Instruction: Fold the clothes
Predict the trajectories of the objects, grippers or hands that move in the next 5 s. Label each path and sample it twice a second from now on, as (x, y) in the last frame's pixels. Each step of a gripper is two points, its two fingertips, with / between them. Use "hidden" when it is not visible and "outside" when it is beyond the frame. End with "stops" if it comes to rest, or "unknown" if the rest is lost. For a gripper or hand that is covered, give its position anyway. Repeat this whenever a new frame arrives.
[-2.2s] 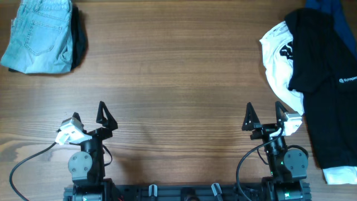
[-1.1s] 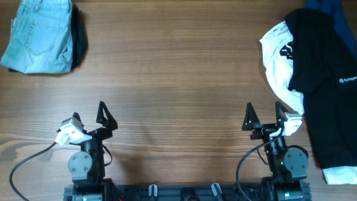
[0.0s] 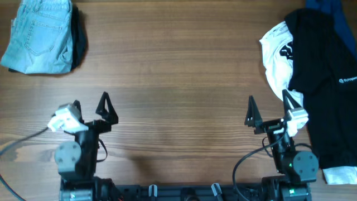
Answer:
black polo shirt: (328, 87) (328, 87) (328, 87) (328, 87) (328, 87) (291, 89) (230, 94) (194, 102) (194, 102) (193, 102) (182, 104)
robot's left gripper: (78, 101)/(105, 94) (78, 78)/(105, 65) (84, 79)/(110, 66) (86, 81)/(112, 67) (87, 81)/(112, 68) (85, 75)/(109, 63) (59, 72)/(87, 56) (58, 75)/(85, 58) (132, 58)/(159, 56) (106, 58)/(133, 51) (43, 53)/(71, 36)
robot's right gripper: (252, 97)/(283, 90) (231, 41)/(258, 35) (280, 50)/(304, 59) (286, 75)/(305, 85) (287, 80)/(300, 87) (300, 60)/(301, 60) (147, 75)/(148, 74) (200, 64)/(219, 63) (227, 81)/(243, 84) (221, 78)/(221, 78) (140, 64)/(141, 64)

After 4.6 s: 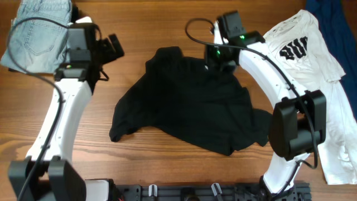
black polo shirt: (193, 102) (179, 105) (168, 109) (166, 110) (168, 108) (168, 108) (168, 109) (166, 104) (157, 87) stops
robot's left gripper: (91, 52)/(118, 42) (27, 59)/(54, 39) (10, 76)/(37, 52) (53, 74)/(79, 56) (76, 67)/(102, 53) (127, 37)/(153, 35) (140, 51)/(159, 55) (146, 45)/(147, 45) outside (126, 1)/(127, 1) (125, 2)/(127, 2)
robot's right gripper: (209, 60)/(209, 60) (124, 64)/(124, 64) (118, 65)/(118, 64) (150, 37)/(151, 37) (147, 34)/(159, 28) (212, 17)/(237, 16) (215, 19)/(239, 17) (217, 26)/(240, 25) (218, 46)/(239, 43) (202, 91)/(215, 90) (208, 88)/(212, 87)

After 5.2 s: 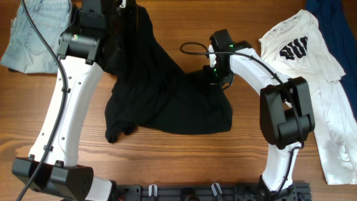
black polo shirt: (157, 85) (160, 80) (160, 78) (160, 78) (160, 78) (155, 74) (135, 55) (157, 84) (170, 92) (169, 87) (167, 87)
robot's left gripper: (125, 2)/(127, 2) outside (116, 3)/(117, 3) (116, 3)/(117, 3) (116, 3)/(117, 3) (115, 3)/(115, 3) outside outside (105, 11)/(105, 11) outside outside
robot's right gripper: (209, 83)/(210, 83) (229, 42)/(230, 42) (210, 53)/(222, 52) (211, 60)/(217, 59) (211, 56)/(216, 56) (215, 53)/(215, 53) outside (345, 59)/(345, 59) (256, 19)/(257, 19) (242, 15)/(242, 15) (238, 27)/(238, 27)

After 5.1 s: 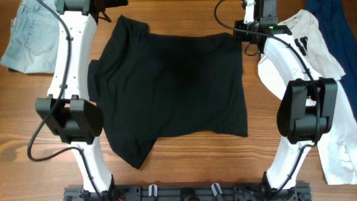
black polo shirt: (167, 88) (167, 88) (166, 87) (166, 88) (165, 93) (163, 100) (162, 105) stops
robot's left gripper: outside (119, 19)/(137, 17) (120, 22)/(128, 21) (117, 13)/(117, 13) (110, 54)/(110, 54) (103, 68)/(103, 68) (94, 92)/(121, 88) (54, 58)/(85, 44) (106, 110)/(138, 94) (122, 141)/(145, 127) (134, 169)/(145, 158)
robot's right gripper: (238, 29)/(238, 29) (238, 29)/(238, 29) (238, 29)/(238, 29) (237, 30)/(237, 30) (240, 55)/(241, 55) (241, 69)/(241, 69) (233, 81)/(245, 81) (247, 56)/(262, 55) (242, 74)/(259, 72) (227, 101)/(243, 101) (226, 100)/(242, 101)

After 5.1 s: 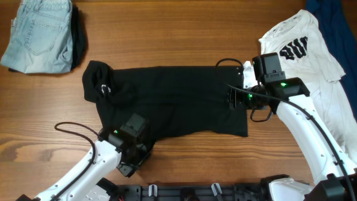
black polo shirt: (162, 105) (162, 104) (163, 103) (163, 101) (163, 100) (160, 96) (158, 91) (161, 92) (176, 92) (174, 92) (168, 93)
robot's left gripper: (135, 170)/(146, 160) (130, 170)/(140, 158) (126, 151)/(126, 151) (120, 135)/(121, 135) (118, 133)/(119, 133) (105, 121)/(105, 121) (104, 91)/(109, 87) (81, 87)/(102, 68) (73, 84)/(95, 65) (70, 90)/(92, 71) (76, 89)/(98, 70)
robot's right gripper: (226, 100)/(242, 101) (225, 97)/(241, 98) (229, 112)/(244, 114) (233, 136)/(243, 140) (240, 132)/(241, 132) (254, 114)/(255, 114) (239, 83)/(244, 85) (233, 87)/(248, 89) (245, 92)/(246, 92) (226, 87)/(227, 86) (187, 86)/(206, 78)

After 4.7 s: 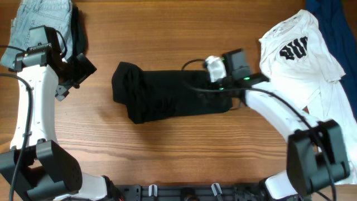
black polo shirt: (168, 93) (168, 93) (169, 93) (168, 94) (163, 98) (171, 99) (180, 99) stops
robot's left gripper: (70, 90)/(92, 71) (95, 91)/(117, 77) (112, 93)/(129, 88) (125, 93)/(125, 93) (116, 96)/(116, 96) (114, 97)/(114, 97) (179, 83)/(179, 83) (194, 88)/(199, 89) (130, 47)/(156, 40) (97, 52)/(122, 40) (97, 54)/(122, 42)
robot's right gripper: (194, 93)/(208, 87) (198, 79)/(217, 74) (200, 79)/(216, 74) (202, 80)/(214, 77) (210, 86)/(210, 85) (202, 93)/(202, 93) (201, 93)/(201, 93) (226, 50)/(226, 50) (207, 60)/(219, 56) (174, 99)/(178, 88) (212, 109)/(212, 109)

